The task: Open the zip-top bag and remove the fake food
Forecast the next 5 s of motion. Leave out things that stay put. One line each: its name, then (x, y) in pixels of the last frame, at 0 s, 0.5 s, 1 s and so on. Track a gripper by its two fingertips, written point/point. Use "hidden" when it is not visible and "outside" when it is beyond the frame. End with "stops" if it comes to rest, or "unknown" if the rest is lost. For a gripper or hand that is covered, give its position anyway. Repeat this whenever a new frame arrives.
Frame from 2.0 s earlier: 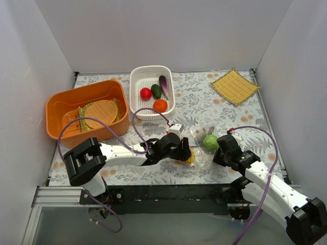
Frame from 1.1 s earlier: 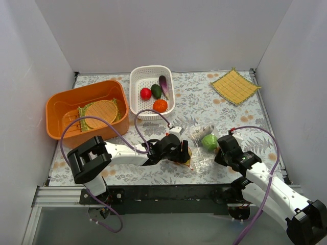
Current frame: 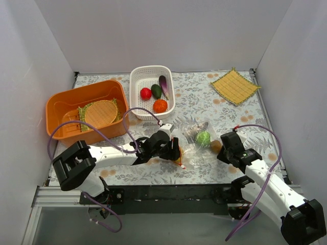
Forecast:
clear zip-top bag with orange zipper: (197, 145) (198, 146) (199, 146) (199, 147) (199, 147) (199, 147) (198, 148) (198, 148) (200, 148) (202, 147) (204, 148)
yellow lemon: (177, 154) (177, 153) (178, 152) (177, 147) (178, 142) hidden hidden (145, 105) stops
light green cabbage: (203, 138) (203, 137) (204, 137) (207, 138) (208, 138) (209, 137) (209, 137) (209, 138) (208, 138) (207, 138) (210, 142)
grey toy fish: (194, 132) (194, 133) (194, 134) (196, 135) (196, 135) (195, 137) (195, 136) (195, 136) (195, 136) (196, 135) (200, 136)
red tomato: (146, 94) (146, 94) (146, 94) (146, 94) (146, 94) hidden (140, 89) (144, 88) stops
robot's left gripper: (171, 153)/(181, 155) (171, 156)/(183, 159) (171, 157)/(184, 160) (171, 152)/(181, 153) (172, 147)/(182, 149) (157, 100)/(168, 98) (150, 102)/(164, 99) (162, 141)/(169, 141) (178, 154)/(184, 155) (185, 150)/(194, 151) (185, 148)/(197, 150)
robot's right gripper: (219, 156)/(220, 156) (197, 150)/(204, 152) (203, 150)/(203, 150) (208, 153)/(208, 153) (209, 152)/(209, 152) (210, 152)/(210, 152) (207, 150)/(212, 151) (207, 137)/(214, 138) (209, 135)/(217, 137) (210, 134)/(210, 134) (212, 134)/(212, 134)

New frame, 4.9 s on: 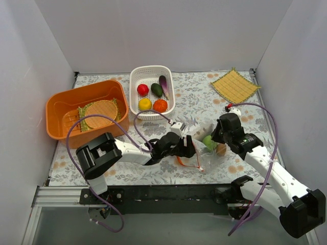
light green cabbage: (209, 142) (212, 141) (212, 140) (205, 147) (201, 147) (193, 148) (182, 146) (169, 109) (166, 94) (162, 95) (161, 96)
brown kiwi: (221, 149) (222, 150) (222, 148) (222, 152) (216, 155) (216, 157) (220, 156) (221, 156) (219, 155) (218, 155) (217, 154)
robot's left gripper: (185, 148)/(197, 150) (189, 147)/(200, 151) (190, 148)/(201, 152) (189, 150)/(200, 155) (192, 148)/(204, 153) (189, 148)/(200, 153) (176, 146)/(188, 150) (159, 106)/(172, 105) (155, 100)/(171, 98) (157, 104)/(172, 103) (162, 141)/(169, 140)
robot's right gripper: (212, 134)/(212, 134) (216, 137)/(216, 137) (219, 132)/(219, 132) (216, 144)/(216, 144) (206, 148)/(206, 148) (210, 148)/(210, 148) (215, 145)/(215, 145) (215, 145)/(215, 145) (213, 143)/(213, 143) (214, 142)/(214, 142) (214, 141)/(214, 141)

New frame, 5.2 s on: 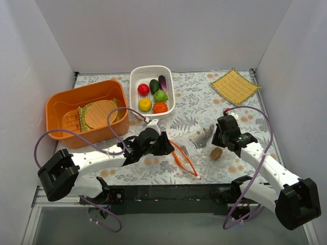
brown kiwi: (216, 154) (193, 150) (195, 151) (195, 152) (191, 153) (188, 153) (182, 152) (172, 143) hidden hidden (141, 97)
robot's left gripper: (168, 149)/(174, 148) (178, 156)/(184, 155) (181, 156)/(188, 156) (184, 155)/(194, 156) (185, 151)/(197, 152) (185, 151)/(194, 152) (179, 152)/(188, 153) (166, 143)/(175, 144) (159, 95)/(169, 93) (147, 91)/(162, 89) (161, 111)/(171, 110)
robot's right gripper: (214, 140)/(214, 140) (208, 134)/(211, 135) (207, 144)/(211, 145) (202, 149)/(204, 149) (199, 150)/(202, 151) (200, 150)/(200, 150) (203, 147)/(203, 147) (204, 146)/(204, 146) (204, 147)/(204, 147) (201, 145)/(205, 145) (202, 136)/(211, 138)

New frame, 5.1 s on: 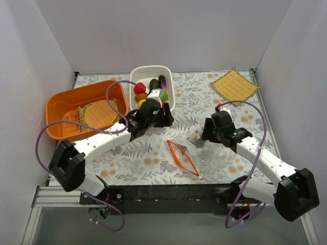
clear zip-top bag with orange zipper: (199, 154) (201, 154) (203, 152) (203, 151) (201, 149) (201, 149) (202, 149) (204, 147) (204, 143) stops
grey toy fish: (194, 142) (195, 142) (195, 139) (195, 138) (195, 136) (194, 135) (192, 136) (187, 138) (179, 138) (171, 128) hidden
robot's left gripper: (163, 118)/(172, 118) (165, 149)/(172, 150) (173, 153)/(180, 154) (178, 149)/(186, 150) (177, 142)/(189, 146) (179, 141)/(185, 143) (181, 142)/(183, 142) (181, 142)/(182, 143) (180, 146)/(181, 146) (172, 131)/(173, 131) (156, 90)/(157, 89)
robot's right gripper: (203, 135)/(213, 137) (206, 132)/(214, 134) (209, 134)/(211, 134) (209, 134)/(209, 134) (209, 135)/(209, 135) (208, 135)/(208, 135) (210, 134)/(210, 134) (214, 131)/(214, 131) (215, 126)/(215, 126) (218, 126)/(218, 126) (219, 129)/(219, 129)

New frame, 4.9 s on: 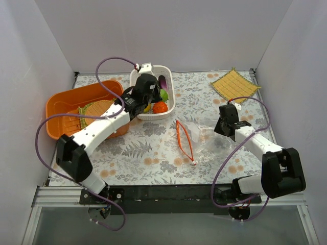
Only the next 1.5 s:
robot's left gripper: (157, 93)/(159, 93) (142, 89)/(156, 85) (155, 105)/(173, 102) (164, 137)/(182, 137)
robot's right gripper: (219, 129)/(219, 129) (218, 128)/(218, 128) (212, 123)/(222, 126) (211, 124)/(224, 127)

